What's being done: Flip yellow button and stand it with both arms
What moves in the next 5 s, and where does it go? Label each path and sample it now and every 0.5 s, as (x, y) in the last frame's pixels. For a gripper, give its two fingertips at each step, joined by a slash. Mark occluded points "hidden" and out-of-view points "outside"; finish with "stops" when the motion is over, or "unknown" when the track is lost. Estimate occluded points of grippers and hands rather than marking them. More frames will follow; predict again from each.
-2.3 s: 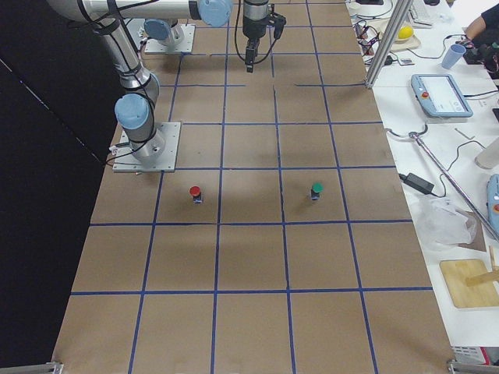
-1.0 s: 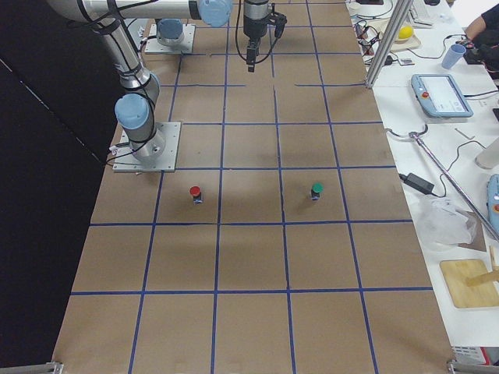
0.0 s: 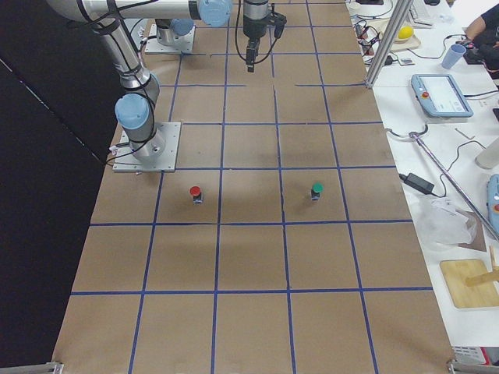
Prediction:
robot's left gripper: outside/(257, 5) (250, 3)/(253, 10) (251, 3)/(254, 10) (252, 4)/(255, 10) (252, 7)/(254, 10) (255, 3)/(256, 6) (265, 1)/(266, 2) (271, 6)/(272, 4) outside outside outside
robot's right gripper: (255, 57)/(250, 72) (254, 57)/(250, 72) (255, 58)/(251, 73) (254, 58)/(250, 73) (254, 58)/(250, 73) (254, 58)/(250, 73) (254, 58)/(249, 72) (254, 56)/(249, 71) (264, 40)/(249, 55) (280, 20)/(260, 34) outside/(265, 15)

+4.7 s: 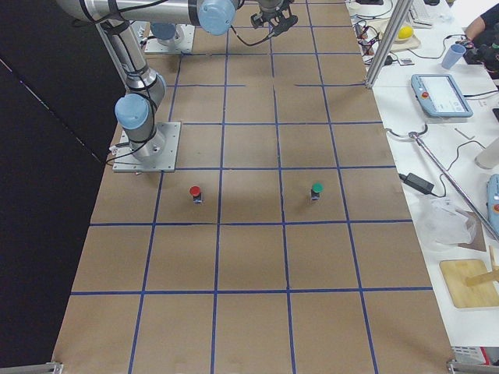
yellow push button: hidden hidden hidden hidden hidden hidden hidden (260, 3) (267, 31) (268, 72) (266, 117)
robot's left gripper: outside outside outside outside outside outside outside outside (263, 2)/outside (260, 9)/outside outside
robot's right gripper: (284, 11)/(262, 25) outside/(264, 11) outside/(259, 6) outside outside outside outside outside (289, 18)/(280, 26) (276, 68)/(272, 77) (273, 112)/(273, 120)

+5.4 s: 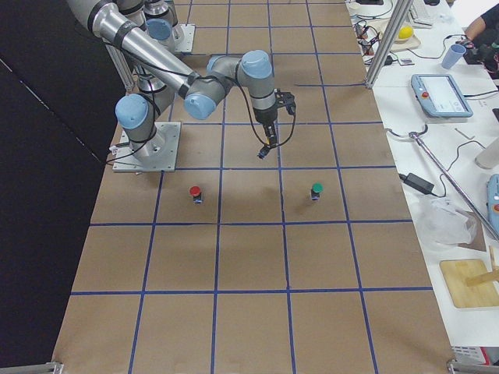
yellow push button: (265, 150) (259, 170) (260, 184) (261, 191) (260, 191) (259, 192) stops
robot's right gripper: (271, 139)/(273, 147) (264, 158)/(267, 166) (264, 175)/(268, 184) (264, 177)/(269, 185) (263, 178)/(268, 186) (260, 182)/(265, 190) (260, 181)/(264, 190) (258, 181)/(264, 192) (257, 176)/(266, 195) (261, 162)/(266, 183) (269, 133)/(270, 154)

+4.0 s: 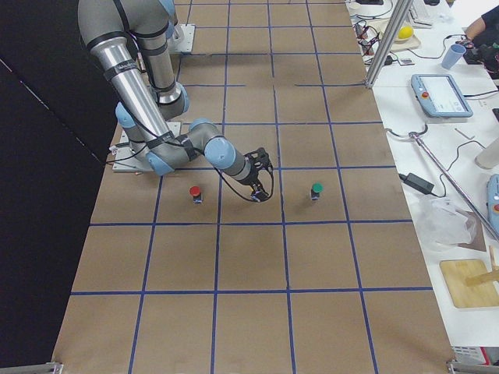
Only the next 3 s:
robot's right gripper: (257, 176)/(266, 195) (261, 163)/(266, 183) (269, 133)/(270, 155) (274, 91)/(269, 110) (264, 54)/(258, 69) (257, 54)/(251, 68) (256, 58)/(249, 72)

